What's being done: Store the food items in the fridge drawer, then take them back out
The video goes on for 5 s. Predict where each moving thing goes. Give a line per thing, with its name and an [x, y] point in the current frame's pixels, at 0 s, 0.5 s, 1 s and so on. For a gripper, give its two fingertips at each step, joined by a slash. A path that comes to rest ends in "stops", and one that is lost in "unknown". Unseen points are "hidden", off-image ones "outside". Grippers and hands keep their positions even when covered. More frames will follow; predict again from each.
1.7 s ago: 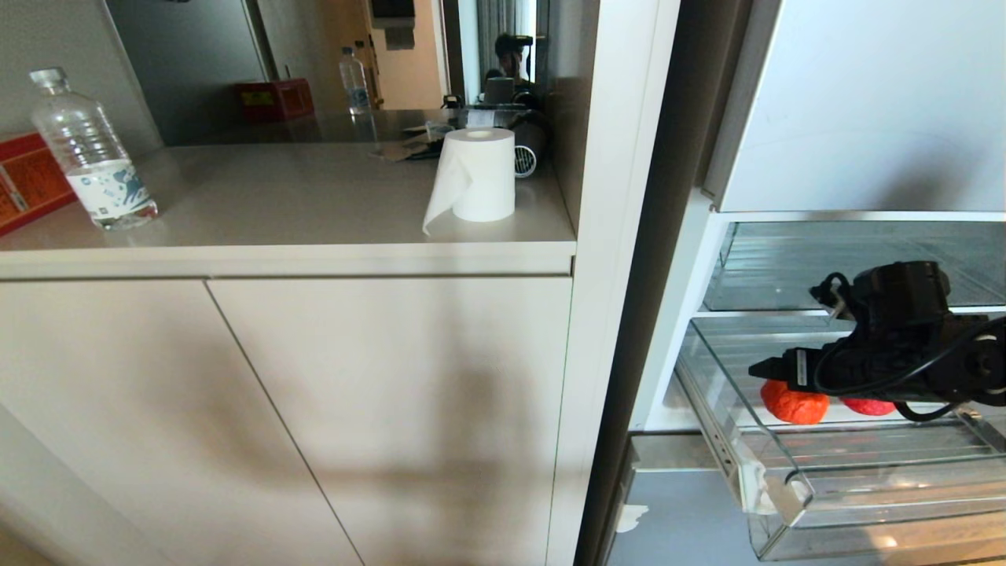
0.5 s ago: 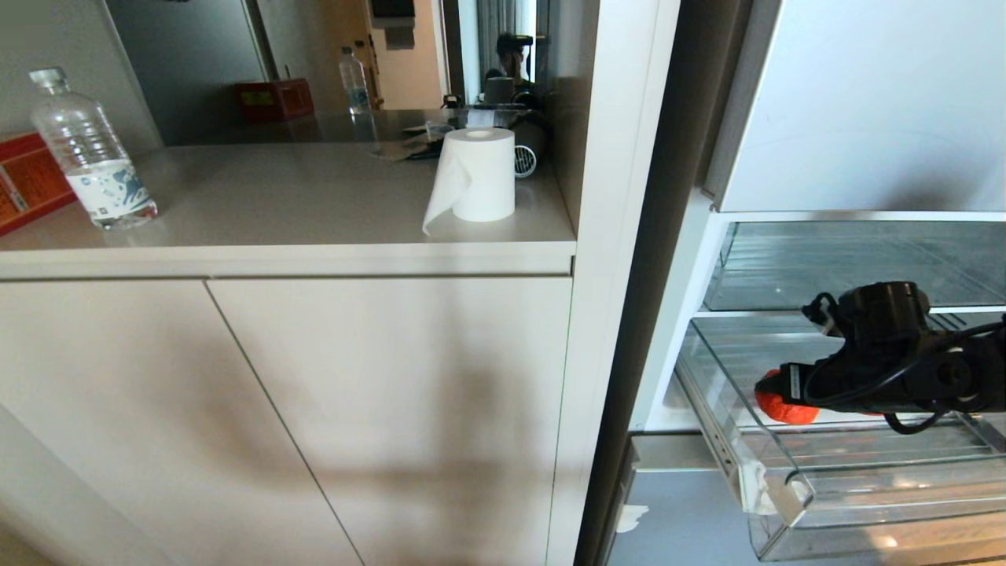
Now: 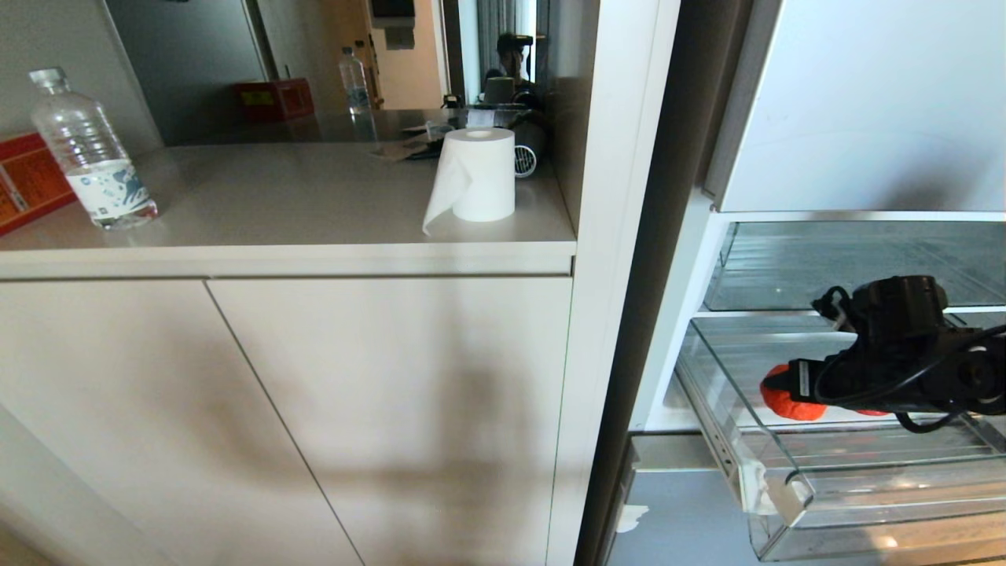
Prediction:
orange fruit: [794, 392] [857, 382] [969, 412] hidden hidden hidden [982, 563] hidden hidden hidden hidden
red apple: [868, 387] hidden [868, 387] [868, 387] [868, 387] [868, 387] [868, 387] [834, 376] [777, 358] [720, 341] [635, 332]
right gripper: [762, 382]/[814, 369] [821, 373]/[876, 364] [952, 404]/[976, 394] outside outside outside outside outside outside outside outside

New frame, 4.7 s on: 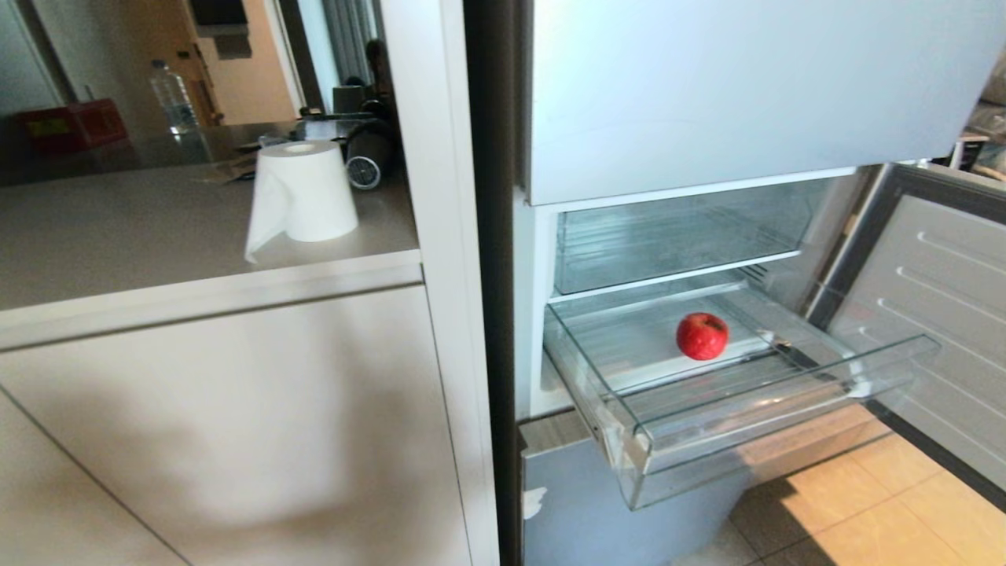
red apple: [701, 335] [602, 330] [504, 325] [451, 322] stops

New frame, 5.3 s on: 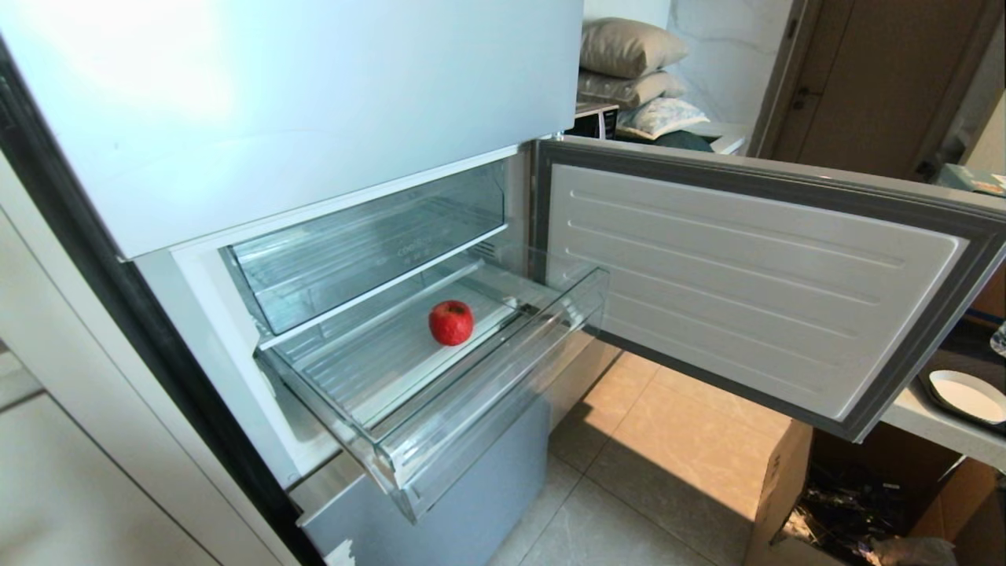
red apple: [451, 322] [451, 322] [451, 322] [451, 322] [451, 322] [451, 322] [504, 319] [616, 324] [691, 335] [707, 338] [707, 338]

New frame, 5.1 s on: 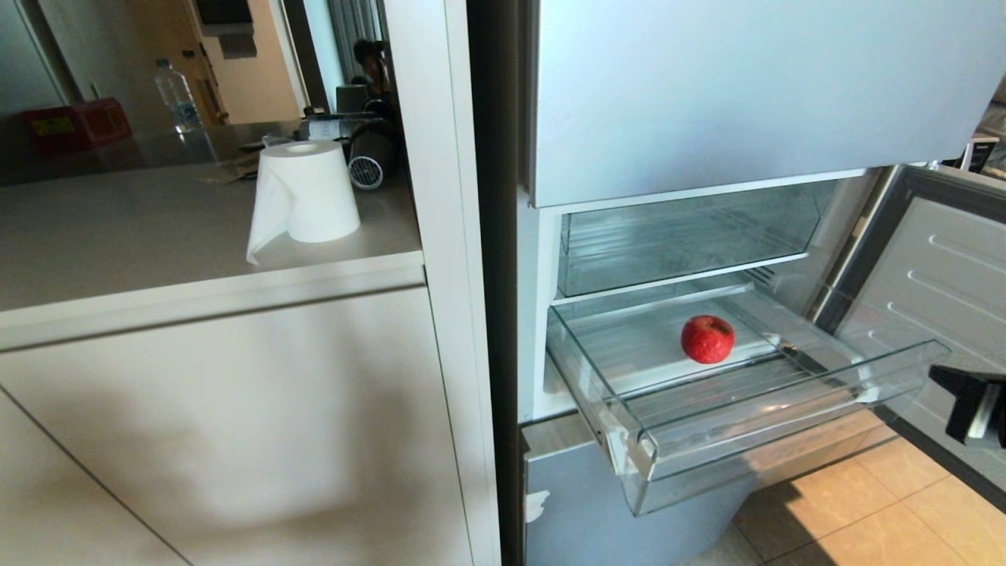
red apple: [707, 338] [707, 338] [707, 338] [707, 338] [707, 338] [707, 338] [709, 338] [715, 337] [761, 339] [864, 345] [967, 351]
right gripper: [929, 371]/[990, 355] [810, 349]/[860, 334] [740, 333]/[786, 316] [714, 329]/[761, 314] [689, 325]/[736, 313] [686, 326]/[734, 316] [683, 330]/[732, 320] [686, 333]/[735, 323] [729, 333]/[777, 321] [822, 334]/[878, 320] [915, 336]/[978, 318]

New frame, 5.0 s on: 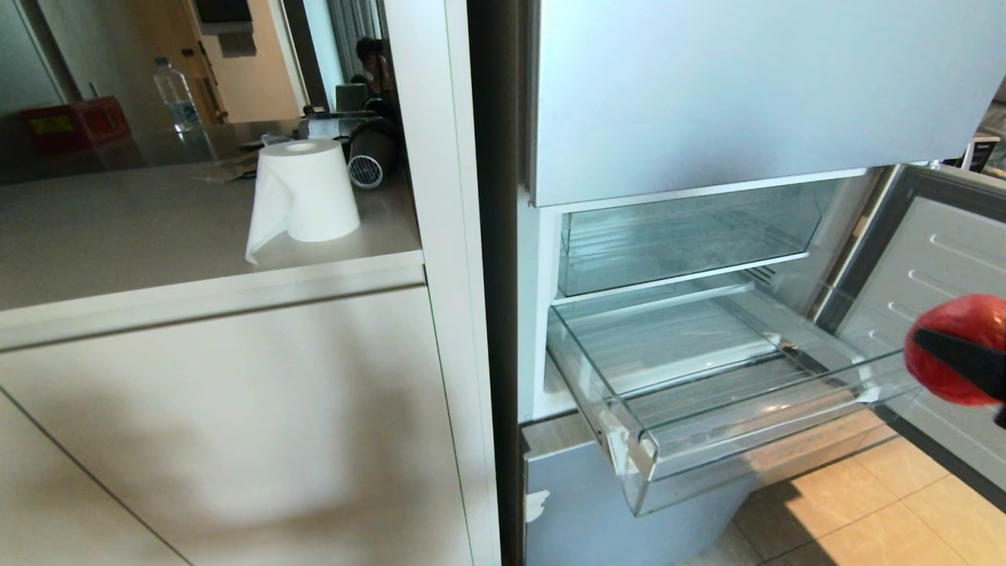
red apple: [967, 351] [978, 564] hidden hidden hidden hidden [992, 558] hidden hidden hidden hidden

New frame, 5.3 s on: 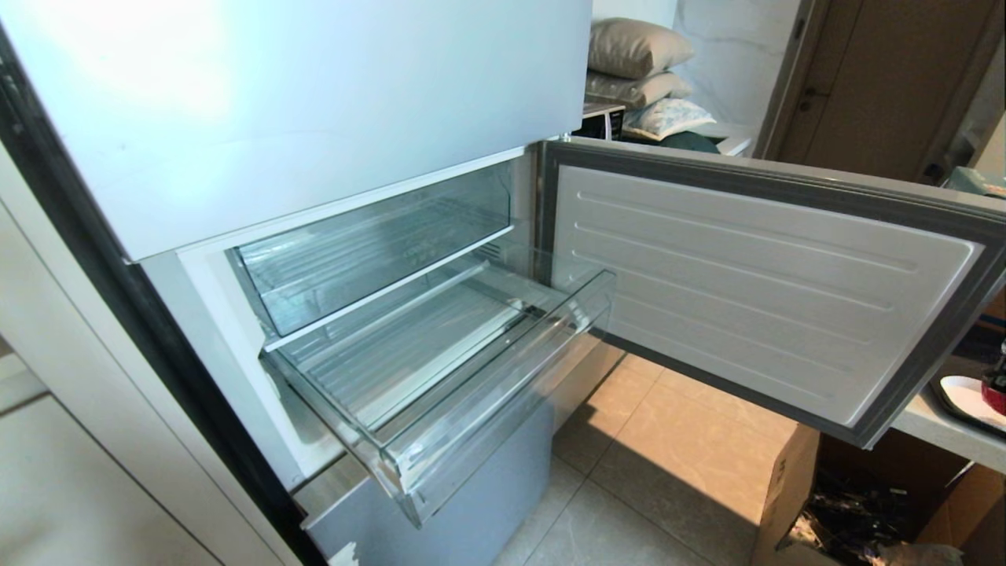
red apple: [1004, 392] [990, 382] [979, 380] [974, 381] [973, 382] [973, 382] [973, 382] [972, 382] [971, 382] hidden hidden
right gripper: [982, 377]/[1004, 362] [959, 370]/[1002, 356] [945, 370]/[996, 355] [944, 367]/[996, 352] [949, 360]/[1001, 347] outside outside outside outside outside outside

